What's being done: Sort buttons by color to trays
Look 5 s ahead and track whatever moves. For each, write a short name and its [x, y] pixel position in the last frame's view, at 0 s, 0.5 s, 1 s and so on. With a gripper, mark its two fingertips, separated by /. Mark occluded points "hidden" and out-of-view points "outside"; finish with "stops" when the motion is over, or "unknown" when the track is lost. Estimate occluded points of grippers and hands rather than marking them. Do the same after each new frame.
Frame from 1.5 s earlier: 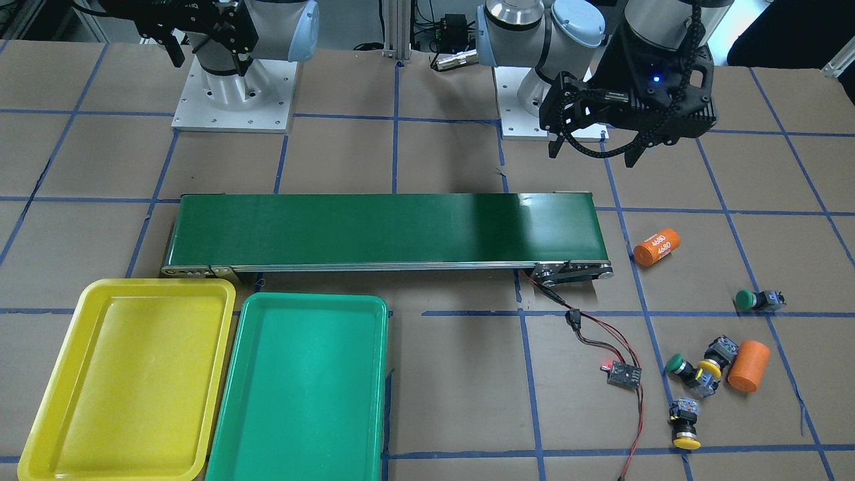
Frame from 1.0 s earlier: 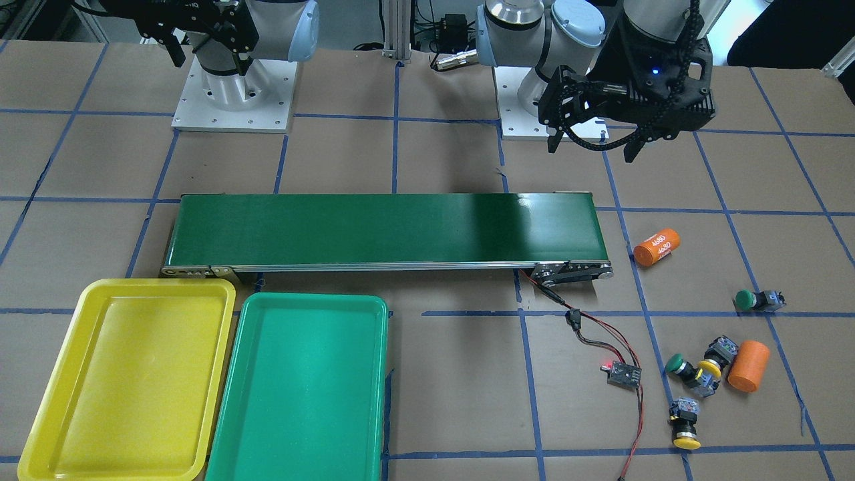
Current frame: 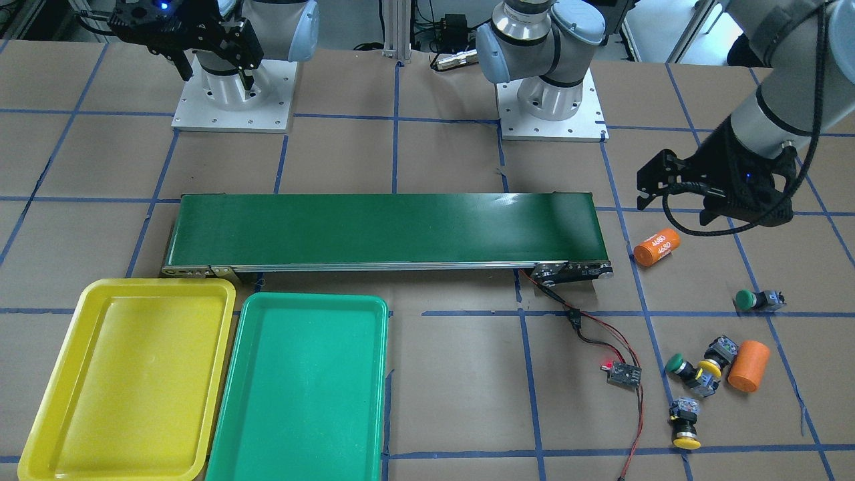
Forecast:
orange cylinder with white lettering: [656, 246] [656, 246] [656, 246] [657, 246] [660, 249] [633, 240] [594, 227] [565, 219] [536, 211] [527, 213] [518, 215]
robot's left gripper: [695, 220]/[638, 205] [704, 256]/[658, 234] [672, 258]/[635, 230] [670, 271]/[634, 243] [663, 268]/[644, 251] [653, 254]/[633, 237] [573, 236]/[560, 215] [560, 235]/[545, 204] [635, 266]/[604, 224] [705, 340]/[656, 308] [715, 407]/[664, 390]
robot's right gripper: [246, 87]/[190, 78] [246, 96]/[190, 87] [243, 108]/[186, 99] stops

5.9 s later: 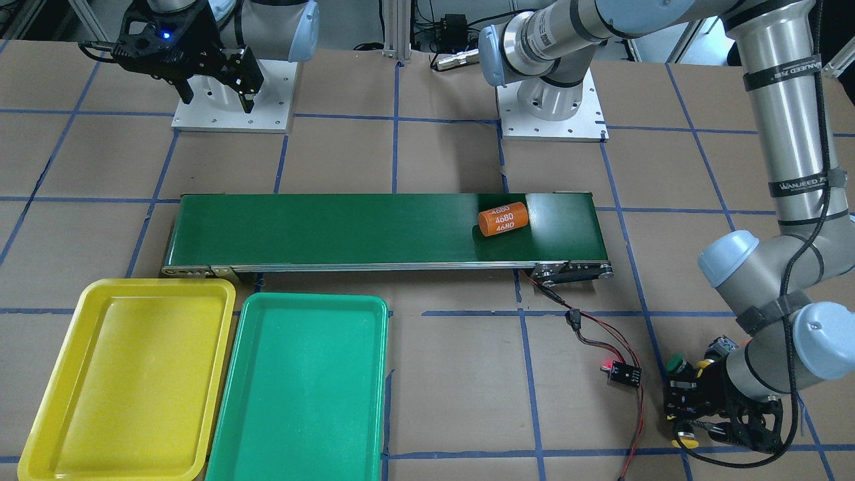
orange cylinder with white lettering: [502, 218] [493, 218] [483, 218] [473, 218] [463, 218] [453, 218] [443, 218] [432, 218] [422, 219] [412, 219] [402, 219]
plain orange cylinder: hidden hidden [748, 365] [748, 365] [748, 365] [748, 365] [748, 365] [748, 365] [748, 365] [744, 360] [726, 338]
yellow push button: [684, 424] [649, 357] [613, 291] [569, 239] [555, 233] [542, 228] [530, 224] [520, 224] [510, 224] [500, 224] [491, 224]
robot's left gripper: [687, 416]/[665, 410] [669, 365]/[647, 362] [613, 282]/[592, 281] [570, 229]/[550, 230] [561, 215]/[536, 216] [614, 223]/[566, 219] [726, 294]/[674, 278] [798, 368]/[747, 338] [788, 386]/[743, 351] [777, 378]/[738, 348] [768, 364]/[745, 346]

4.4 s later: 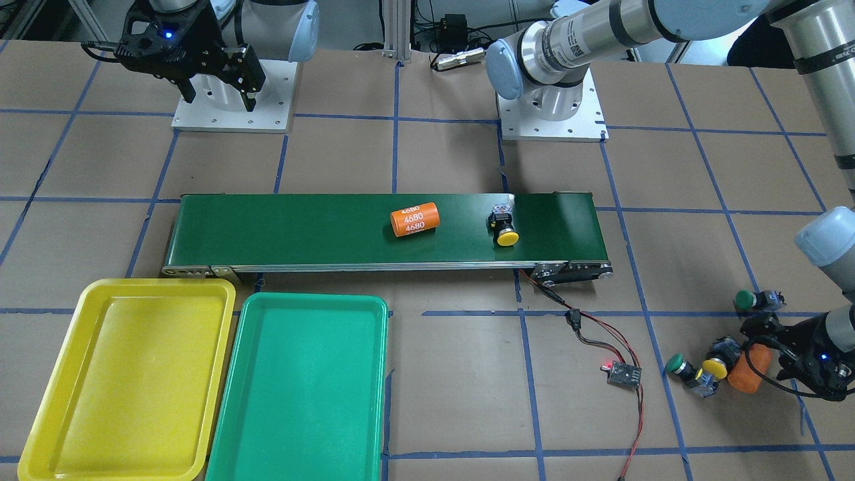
orange cylinder with white lettering: [414, 219] [404, 219] [395, 219] [384, 219] [375, 219] [368, 219] [355, 219] [348, 219] [338, 219] [326, 219] [316, 219]
plain orange cylinder: [748, 365] [730, 342] [711, 319] [654, 271] [586, 225] [554, 215] [538, 217] [531, 217] [522, 216] [511, 216] [502, 216]
yellow push button: [502, 224] [493, 224] [483, 224] [473, 225] [465, 226] [457, 226] [446, 226] [438, 226] [429, 226] [418, 226] [408, 226]
robot's left gripper: [778, 379]/[739, 348] [767, 367]/[743, 349] [758, 337]/[735, 320] [663, 257]/[638, 248] [591, 209]/[568, 197] [564, 215]/[548, 196] [563, 227]/[544, 201] [638, 253]/[600, 218] [720, 314]/[677, 277] [752, 363]/[712, 324] [737, 367]/[701, 330]
robot's right gripper: [248, 108]/[193, 100] [248, 108]/[193, 100] [249, 108]/[193, 99] [249, 108]/[193, 99] [249, 108]/[193, 99] [248, 108]/[193, 99] [248, 108]/[193, 99] [248, 108]/[193, 99] [247, 112]/[191, 103] [243, 158]/[187, 149] [244, 185]/[189, 175]

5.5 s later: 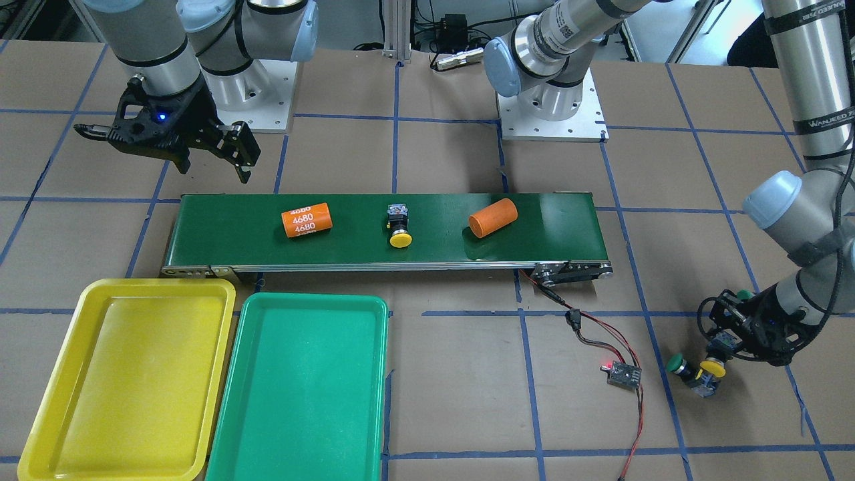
orange cylinder with white lettering: [306, 219] [296, 219] [287, 219] [278, 219] [269, 219] [259, 220] [248, 220] [239, 220] [232, 220] [224, 220] hidden
plain orange cylinder: [493, 216] [483, 217] [474, 218] [466, 218] [458, 218] [449, 219] [440, 220] [432, 220] [425, 220] [418, 220] [408, 220]
yellow push button: [398, 226] [388, 226] [379, 226] [370, 226] [362, 226] [352, 226] [343, 226] [335, 226] [328, 227] [320, 227] [290, 235]
yellow push button: [719, 354] [671, 294] [630, 260] [594, 243] [557, 225] [537, 218] [528, 218] [521, 218] [514, 218] [507, 218] [498, 218]
green push button with yellow band: [692, 374] [692, 374] [692, 374] [692, 374] [692, 374] [692, 374] [692, 374] [692, 374] [692, 374] [692, 374] [679, 349]
robot's left gripper: [725, 352]/[707, 336] [692, 295]/[673, 283] [605, 223]/[586, 218] [556, 197]/[537, 195] [575, 215]/[538, 211] [659, 272]/[607, 264] [727, 337]/[676, 340] [730, 365]/[686, 374] [729, 386]/[688, 398] [711, 386]/[679, 396] [699, 382]/[676, 389]
robot's right gripper: [243, 179]/[187, 170] [243, 176]/[187, 167] [241, 162]/[184, 154] [244, 163]/[188, 155] [254, 172]/[200, 165] [281, 195]/[228, 192] [318, 213]/[266, 211] [331, 221]/[281, 219] [337, 224]/[289, 223] [331, 225]/[297, 223] [318, 220]/[296, 219]

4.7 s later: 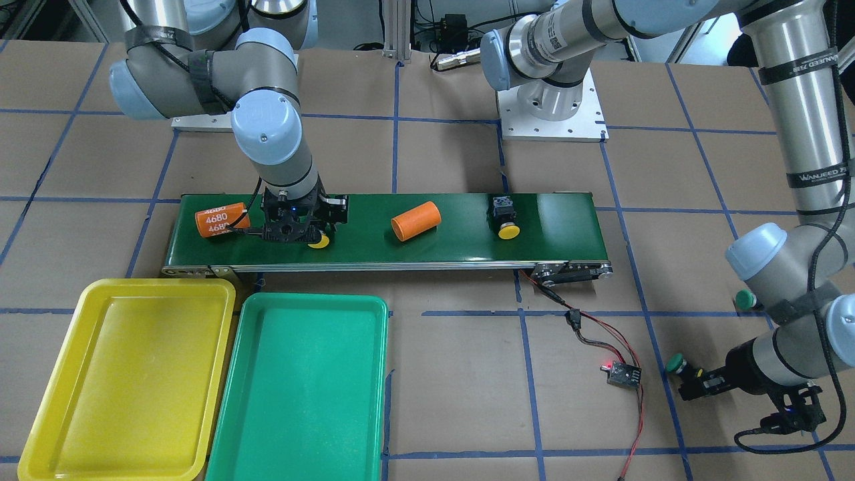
orange cylinder with white lettering: [222, 220] hidden hidden hidden [178, 218] [163, 228] [138, 244] [116, 258] stops
plain orange cylinder: [415, 220] [404, 220] [392, 220] [382, 220] [373, 220] [364, 220] [354, 220] [343, 220] [334, 220] [324, 220] [314, 220]
yellow push button: [318, 227] [275, 238] [233, 250] [209, 268] [202, 292] [190, 309] [176, 320] [163, 330] stops
yellow push button: [505, 218] [494, 218] [482, 218] [472, 218] [463, 218] [454, 218] [445, 218] [436, 218] [426, 218] [416, 219] [407, 219]
green push button with yellow band: [692, 374] [672, 336] [651, 298] [611, 264] [554, 234] [526, 222] [517, 222] [508, 222] [499, 222] [489, 223] [480, 223]
robot's left gripper: [709, 385]/[676, 395] [696, 378]/[675, 384] [672, 330]/[656, 333] [587, 251]/[571, 251] [544, 227]/[527, 225] [571, 239]/[533, 235] [686, 263]/[635, 254] [772, 299]/[722, 273] [784, 325]/[745, 287] [770, 327]/[743, 287] [757, 317]/[741, 294]
robot's right gripper: [323, 223]/[303, 222] [312, 219]/[289, 217] [250, 238]/[225, 235] [227, 272]/[202, 269] [220, 294]/[196, 290] [201, 308]/[177, 302] [189, 309]/[165, 302] [196, 307]/[161, 297] [203, 296]/[152, 283] [232, 258]/[176, 248] [258, 231]/[202, 224]

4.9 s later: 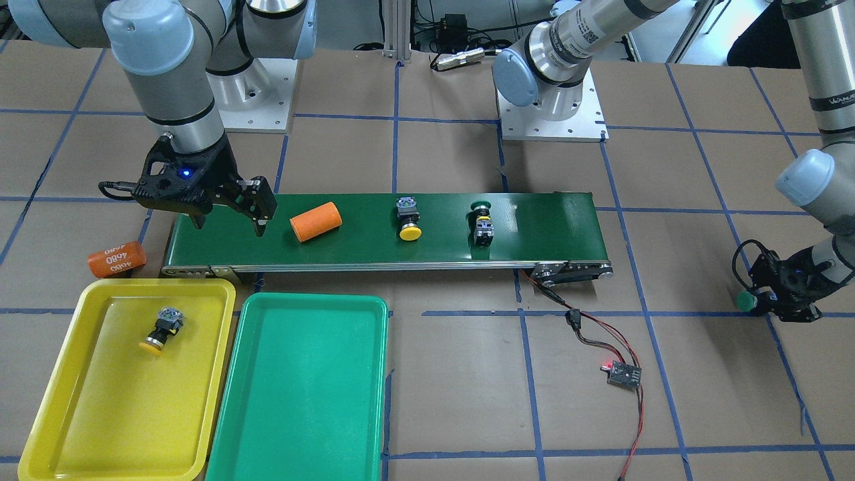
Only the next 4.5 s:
plain orange cylinder: [315, 220] [305, 221] [294, 221] [283, 222] [275, 222] [266, 223] [255, 223] [243, 224] [230, 224] [219, 224]
yellow push button: [407, 219] [398, 219] [388, 219] [378, 219] [370, 219] [361, 219] [350, 219] [338, 220] [326, 220] [312, 222]
green push button with yellow band: [481, 223] [471, 223] [461, 223] [452, 223] [444, 223] [436, 223] [425, 223] [412, 223] [400, 223] [390, 223]
green push button: [759, 301] [702, 281] [645, 261] [588, 241] [570, 240] [553, 239] [539, 239] [526, 238] [514, 238] [502, 238]
robot's left gripper: [759, 319]/[741, 293] [745, 291]/[733, 279] [689, 260]/[673, 252] [595, 236]/[579, 235] [558, 244]/[542, 244] [573, 236]/[531, 235] [600, 207]/[548, 205] [632, 177]/[570, 173] stops
robot's right gripper: [257, 233]/[201, 226] [261, 215]/[206, 208] [268, 212]/[214, 206] [282, 212]/[228, 208] [310, 212]/[258, 210] [324, 214]/[275, 209] [344, 215]/[296, 207] [347, 220]/[301, 211] [347, 223]/[301, 213] [329, 223]/[298, 216]

